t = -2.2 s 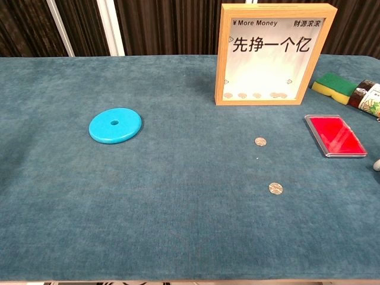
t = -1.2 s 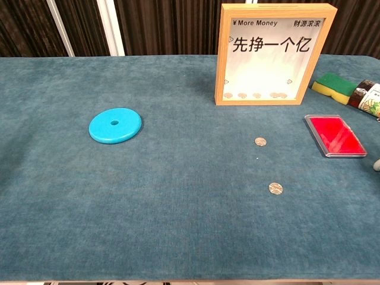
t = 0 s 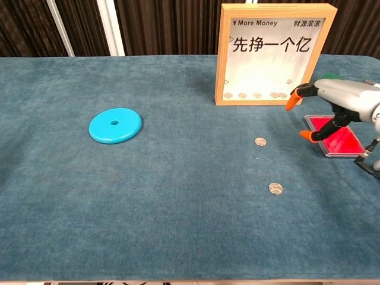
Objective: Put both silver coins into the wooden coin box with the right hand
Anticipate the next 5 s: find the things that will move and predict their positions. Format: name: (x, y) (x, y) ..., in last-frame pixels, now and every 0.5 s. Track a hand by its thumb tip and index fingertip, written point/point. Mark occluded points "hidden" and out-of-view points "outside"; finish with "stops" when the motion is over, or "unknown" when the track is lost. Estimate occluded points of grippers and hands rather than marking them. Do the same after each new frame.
robot hand with orange fingertips: (300, 133)/(287, 109) (293, 134)/(282, 116) (282, 141)/(272, 126) (270, 146)/(261, 131) (268, 149)/(259, 135) (268, 151)/(259, 138) (267, 153)/(258, 139) (266, 152)/(257, 139) (263, 150)/(257, 140) (261, 147)/(257, 141) (260, 147)/(257, 142)

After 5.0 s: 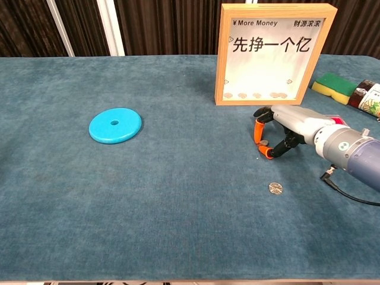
silver coin: (263, 143) (265, 144) (267, 144) (269, 139) (268, 129) (300, 65) hidden hidden hidden hidden hidden
robot hand with orange fingertips: (259, 147)/(257, 142) (262, 148)/(261, 144) (264, 148)/(262, 144) (265, 142)/(267, 138) (263, 132)/(265, 128) (296, 69)/(298, 63) outside outside outside outside outside

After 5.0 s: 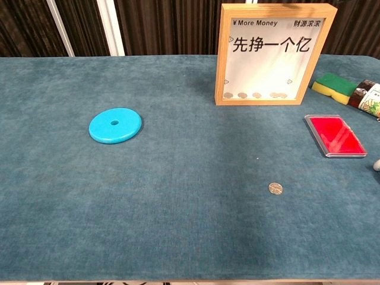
robot hand with orange fingertips: outside outside (274, 1)/(274, 0) (273, 2)/(275, 0) (273, 2)/(275, 0) outside outside (361, 33)/(348, 19) (376, 107)/(358, 73) (341, 149)/(320, 122) (301, 167)/(285, 145)

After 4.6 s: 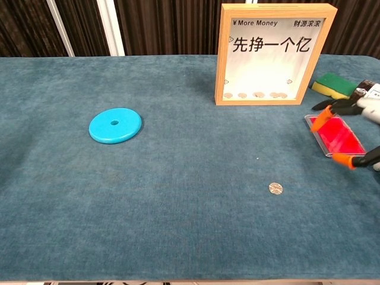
robot hand with orange fingertips: (333, 156)/(313, 131) (293, 170)/(278, 149) (293, 187)/(278, 167) (292, 194)/(277, 176) (291, 197)/(277, 179) (290, 198)/(276, 179) (289, 200)/(275, 181) (288, 201)/(274, 184) (287, 202)/(273, 185) (286, 202)/(273, 186) (284, 202)/(275, 188)

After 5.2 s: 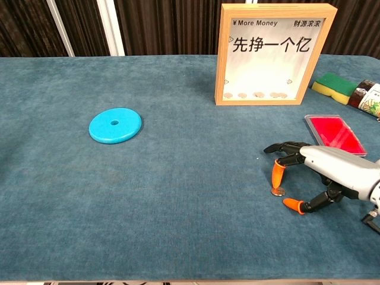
silver coin: (278, 192) (277, 194) (276, 190) (275, 178) (274, 175) (273, 161) (289, 116) hidden hidden hidden hidden
robot hand with orange fingertips: (284, 201)/(275, 188) (282, 200)/(280, 192) (281, 195)/(281, 189) (279, 180)/(279, 177) (277, 177)/(277, 174) (277, 161)/(277, 158) (293, 116)/(293, 112) outside outside outside outside

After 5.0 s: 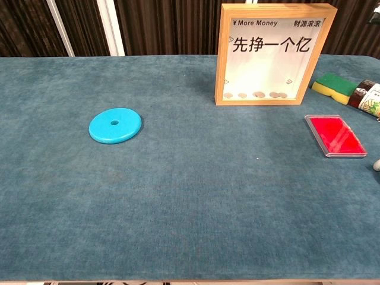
silver coin: hidden hidden (293, 0) (293, 1) (292, 2) (292, 2) (293, 3) (290, 18) (270, 94) stops
robot hand with orange fingertips: outside outside (297, 0)/(295, 0) (297, 0)/(295, 0) (296, 1)/(294, 0) (296, 2)/(294, 0) (297, 2)/(295, 0) (304, 0)/(295, 2) (307, 0)/(292, 1) outside (364, 39)/(347, 4)

